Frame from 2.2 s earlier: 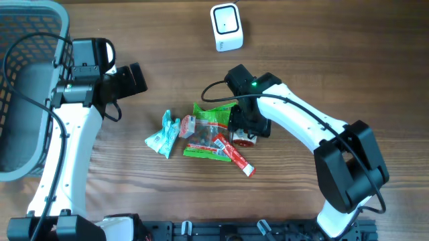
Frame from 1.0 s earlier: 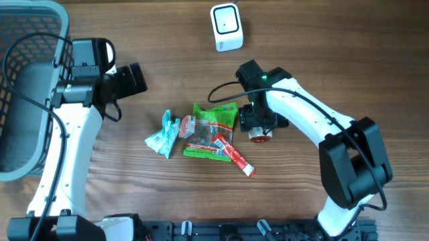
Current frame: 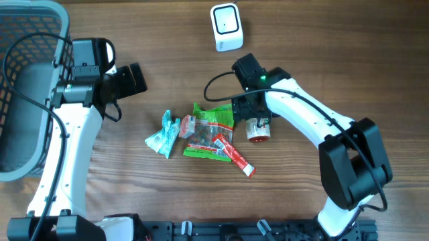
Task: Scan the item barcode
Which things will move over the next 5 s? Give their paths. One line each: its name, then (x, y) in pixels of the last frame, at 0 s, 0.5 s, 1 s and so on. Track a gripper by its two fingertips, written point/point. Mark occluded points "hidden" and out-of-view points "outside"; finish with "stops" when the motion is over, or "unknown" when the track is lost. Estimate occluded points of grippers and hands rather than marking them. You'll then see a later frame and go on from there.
small jar with green lid: (257, 127) (255, 127) (257, 129) (260, 122) (263, 109) (267, 109) (266, 109) (267, 112) (268, 117) stops
robot's right gripper: (240, 114)/(267, 111) (243, 119)/(265, 115) (242, 120)/(266, 116) (247, 115)/(267, 111) (247, 92)/(268, 87) (259, 104)/(280, 99) (257, 101)/(277, 99) (256, 105)/(285, 102) (271, 87)/(307, 93) (249, 105)/(280, 112) (256, 110)/(282, 117)

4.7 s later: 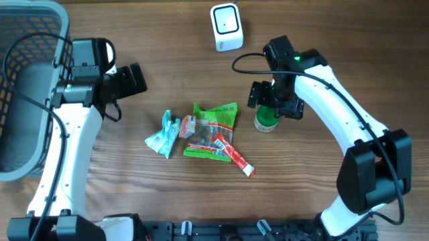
robot's right gripper: (253, 106)/(284, 115) (257, 111)/(281, 118) (258, 114)/(280, 112) (260, 116)/(283, 116) (256, 117)/(286, 112) (250, 111)/(281, 109) (251, 114)/(280, 112) (253, 114)/(279, 112) stops

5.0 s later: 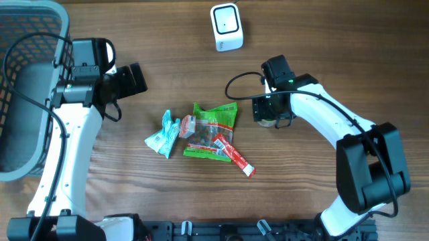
small jar with green lid: (268, 114) (268, 114) (268, 114) (270, 114) (265, 84) (255, 45) (242, 24) (229, 3) (230, 6) (259, 39) (307, 90)
robot's right gripper: (256, 114)/(278, 113) (256, 115)/(278, 113) (256, 115)/(278, 113) (258, 114)/(276, 112) (260, 87)/(282, 84) (234, 35)/(254, 30) (220, 22)/(237, 19) outside (215, 7)/(232, 4) (263, 6)/(282, 8) (307, 92)/(327, 97)

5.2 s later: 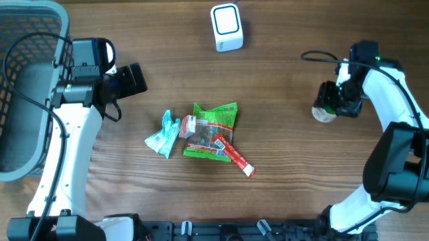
red stick sachet: (234, 155) (234, 155) (234, 155) (234, 155) (234, 155) (234, 155) (235, 154) (242, 149) (258, 130) (266, 119) (266, 119)
robot's right gripper: (316, 105)/(335, 112) (322, 99)/(353, 109) (288, 105)/(298, 105) (256, 139)/(266, 137) (257, 153)/(263, 152) (243, 161)/(251, 157) (239, 164)/(247, 158) (243, 163)/(248, 160) (261, 139)/(263, 139) (263, 124)/(275, 121) (269, 126)/(280, 124)

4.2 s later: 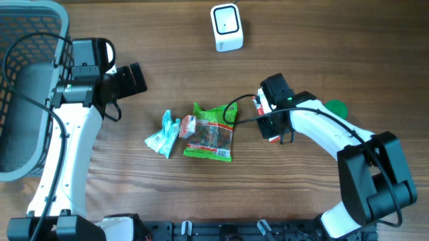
red stick sachet: (266, 119) (266, 119) (267, 119) (267, 118) (271, 106) (274, 93) (278, 80) hidden hidden hidden (237, 24)
robot's right gripper: (266, 129)/(271, 128) (269, 117)/(287, 114) (269, 132)/(279, 130) (269, 128)/(278, 126) (271, 128)/(276, 128) (273, 130)/(273, 130) (282, 95)/(282, 95) (288, 71)/(289, 71) (301, 14)/(302, 14) (257, 22)/(258, 22) (247, 26)/(247, 26)

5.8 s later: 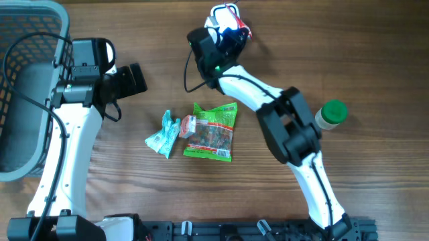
small jar with green lid: (331, 114) (331, 114) (331, 114) hidden hidden hidden (353, 115) stops
red stick sachet: (239, 21) (263, 60) (287, 100) (306, 114) (320, 111) (329, 108) stops
robot's right gripper: (246, 28)/(246, 28) (275, 57)/(275, 56) (294, 116)/(295, 116) (310, 128)/(311, 128) (329, 119)/(329, 119) (304, 112)/(336, 111) (239, 105)/(260, 104) (187, 117)/(208, 115) (185, 120)/(196, 119) (194, 119)/(199, 118) (255, 96)/(259, 96)

